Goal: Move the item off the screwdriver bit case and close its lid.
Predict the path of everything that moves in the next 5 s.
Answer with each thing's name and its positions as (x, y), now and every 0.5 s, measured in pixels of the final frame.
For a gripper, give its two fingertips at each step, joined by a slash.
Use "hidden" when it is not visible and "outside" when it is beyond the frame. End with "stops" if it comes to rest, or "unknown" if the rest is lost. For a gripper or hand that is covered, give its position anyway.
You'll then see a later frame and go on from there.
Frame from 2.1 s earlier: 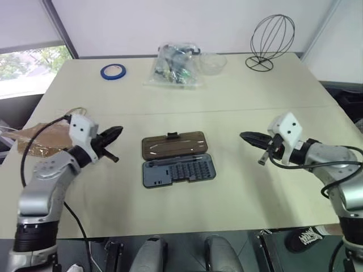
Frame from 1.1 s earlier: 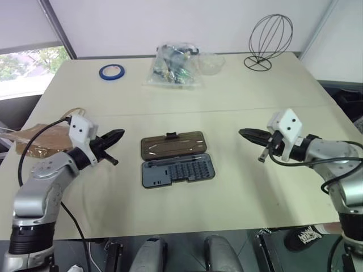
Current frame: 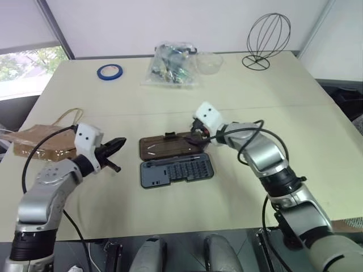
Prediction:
screwdriver bit case with translucent lid: (176, 160) (176, 162) (176, 165) (190, 168) (208, 167) (211, 170) stops
left gripper: (126, 138)/(126, 139) (125, 139)/(125, 140) (124, 139)/(124, 141) (125, 140)/(125, 141) (125, 141)/(125, 142) (126, 141)/(126, 143) (127, 142)/(127, 144) (145, 147)/(145, 149) (175, 155)/(175, 157) (187, 160)/(187, 162) (195, 169)/(194, 171)
right gripper: (183, 138)/(195, 123) (184, 139)/(191, 130) (188, 138)/(190, 136) (205, 142)/(206, 141) (227, 146)/(228, 145) (231, 149)/(233, 147) (229, 149)/(232, 145) (220, 142)/(233, 130) (213, 130)/(230, 115) (210, 131)/(227, 116) (209, 137)/(223, 122)

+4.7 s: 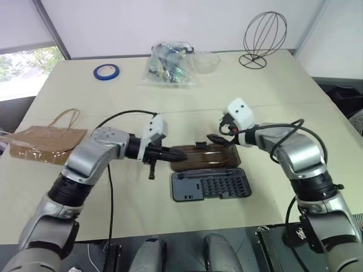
screwdriver bit case with translucent lid: (210, 172) (208, 172) (208, 172) (208, 172) (208, 172) (208, 172) (207, 171) (206, 170) (202, 167) (198, 163) (195, 158)
left gripper: (187, 156)/(187, 158) (200, 177)/(199, 179) (191, 184)/(191, 185) (185, 185)/(185, 187) (185, 184)/(185, 186) (184, 186)/(184, 188) (183, 186)/(183, 188) (184, 186)/(184, 188) (184, 185)/(184, 187) (183, 184)/(183, 186) (184, 180)/(184, 182)
right gripper: (206, 135)/(222, 121) (210, 138)/(225, 124) (208, 141)/(220, 127) (212, 141)/(223, 126) (217, 144)/(226, 127) (217, 148)/(224, 132) (219, 144)/(221, 139) (218, 145)/(220, 138) (217, 144)/(219, 139) (217, 144)/(218, 140) (215, 141)/(216, 139)

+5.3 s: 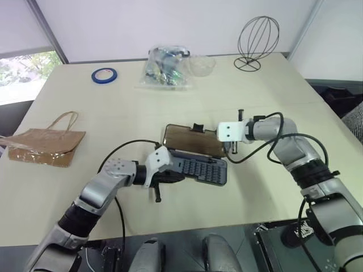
screwdriver bit case with translucent lid: (194, 154) (190, 147) (188, 145) (186, 150) (184, 154) (183, 154) (183, 154) (185, 156) (187, 162) (189, 168) (188, 169)
left gripper: (185, 176)/(185, 178) (182, 154)/(182, 156) (175, 134)/(175, 136) (160, 123)/(160, 125) (145, 113)/(145, 114) (154, 126)/(154, 127) (160, 132)/(160, 134) (161, 134)/(161, 136) (162, 140)/(162, 142) (162, 148)/(162, 150) (165, 141)/(165, 143)
right gripper: (213, 138)/(214, 136) (210, 134)/(210, 131) (208, 131)/(208, 128) (206, 131)/(206, 128) (205, 131)/(205, 129) (204, 131)/(203, 128) (204, 136)/(203, 125) (215, 145)/(215, 120) (245, 148)/(253, 120) (240, 143)/(255, 120) (226, 144)/(239, 130)

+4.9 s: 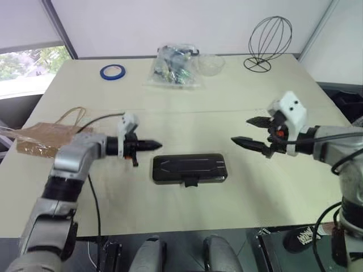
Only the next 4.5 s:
left gripper: (162, 144)/(162, 146) (178, 128)/(178, 129) (186, 141)/(186, 142) (187, 145)/(187, 147) (189, 147)/(189, 149) (191, 149)/(191, 151) (188, 150)/(188, 152) (185, 151)/(185, 153) (183, 151)/(183, 152) (181, 148)/(181, 150)
right gripper: (231, 138)/(246, 121) (208, 167)/(209, 165) (191, 189)/(191, 187) (185, 187)/(185, 186) (183, 184)/(183, 182) (182, 184)/(183, 182) (180, 184)/(181, 182) (178, 183)/(179, 182) (182, 182)/(183, 180) (201, 176)/(201, 174)

